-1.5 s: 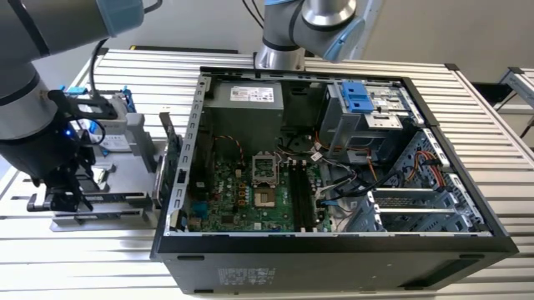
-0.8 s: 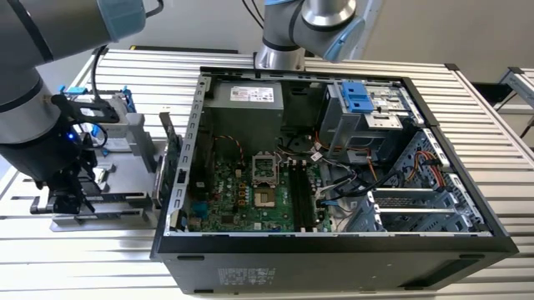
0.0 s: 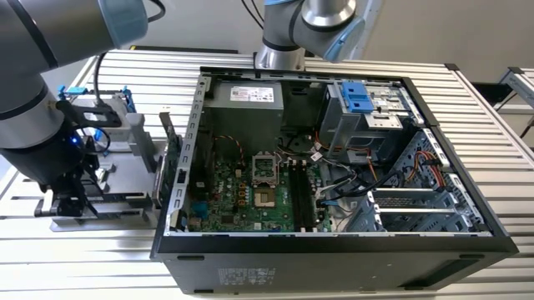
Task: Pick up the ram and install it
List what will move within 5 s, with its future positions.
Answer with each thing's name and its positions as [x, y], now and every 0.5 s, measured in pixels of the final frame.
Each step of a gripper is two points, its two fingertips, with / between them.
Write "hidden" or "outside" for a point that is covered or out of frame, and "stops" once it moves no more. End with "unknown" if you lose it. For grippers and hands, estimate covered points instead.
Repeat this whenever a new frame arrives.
gripper: [98, 179]/[82, 226] [99, 181]/[83, 228] [100, 182]/[85, 229] [101, 184]/[86, 231] [102, 186]/[87, 232] [103, 187]/[89, 234] [104, 188]/[90, 235] stops

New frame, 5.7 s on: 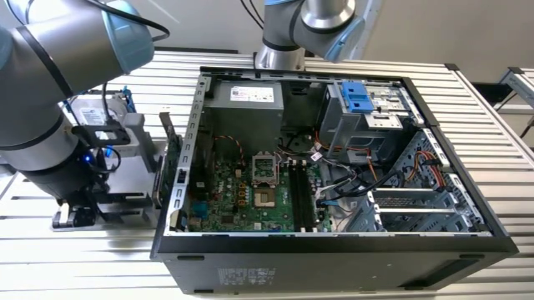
RAM stick: [98, 216] [98, 216] [99, 213] [99, 213] [101, 209] [103, 206] [103, 205] stops
gripper: [107, 187]/[94, 233] [107, 185]/[95, 231] [107, 184]/[95, 231] [107, 184]/[95, 230] [105, 208]/[105, 208] [105, 207]/[105, 207] [105, 206]/[105, 206] [106, 206]/[106, 206] [106, 205]/[106, 205] stops

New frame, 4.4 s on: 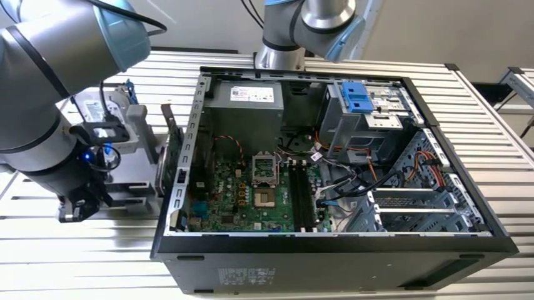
RAM stick: [103, 203] [101, 202] [98, 201] [96, 198] [93, 196] [92, 195] [91, 194] [89, 193] stops
gripper: [105, 204]/[105, 204] [104, 202]/[104, 202] [102, 200]/[102, 200] [101, 198]/[101, 198] [99, 196]/[99, 196] [98, 194]/[98, 194] stops

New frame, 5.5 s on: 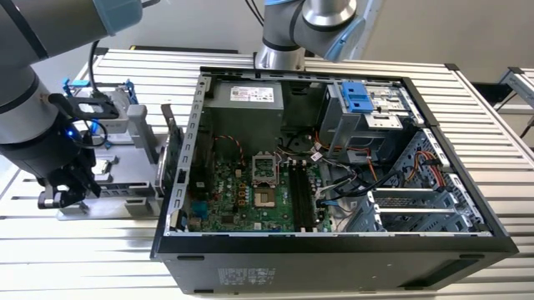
RAM stick: [86, 191] [84, 190] [82, 190] [81, 189] [79, 188] [78, 188] [76, 187] [75, 186] [73, 184] [71, 182] [69, 180]
gripper: [93, 194]/[93, 194] [92, 193]/[92, 193] [90, 191]/[90, 191] [89, 190]/[89, 190] [88, 189]/[88, 189] [88, 189]/[88, 189] [87, 187]/[87, 187] [85, 186]/[85, 186] [84, 184]/[84, 184] [82, 182]/[82, 182] [81, 179]/[81, 179]

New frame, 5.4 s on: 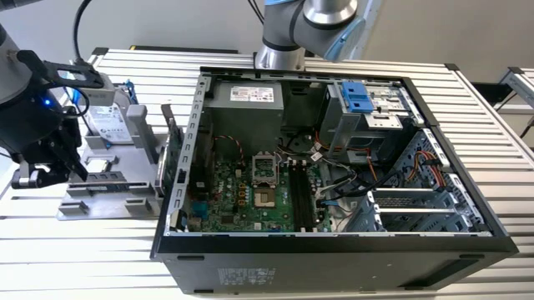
RAM stick: [68, 178] [66, 176] [64, 175] [63, 173] [61, 171] [60, 169] [59, 168] [58, 166] [57, 165] [56, 162] [55, 160]
gripper: [80, 178]/[80, 178] [79, 176]/[79, 176] [77, 175]/[77, 175] [76, 173]/[76, 173] [75, 171]/[75, 171] [74, 169]/[74, 169] [73, 168]/[73, 168] [72, 167]/[72, 167] [70, 165]/[70, 165] [68, 163]/[68, 163] [67, 160]/[67, 160]

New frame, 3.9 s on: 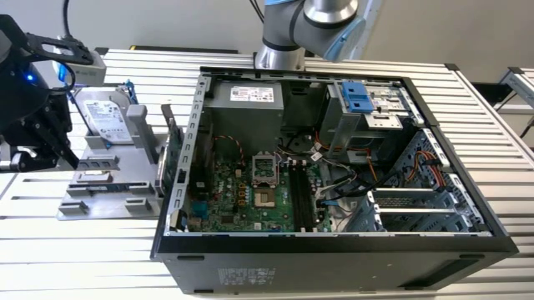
RAM stick: [58, 165] [57, 163] [55, 160] [54, 158] [53, 156] [52, 154] [51, 151] [50, 149] [49, 147] stops
gripper: [70, 165]/[70, 165] [69, 163]/[69, 163] [67, 161]/[67, 161] [65, 158]/[65, 158] [63, 156]/[63, 156] [61, 153]/[61, 153] [60, 151]/[60, 151] [58, 148]/[58, 148] [56, 146]/[56, 146] stops

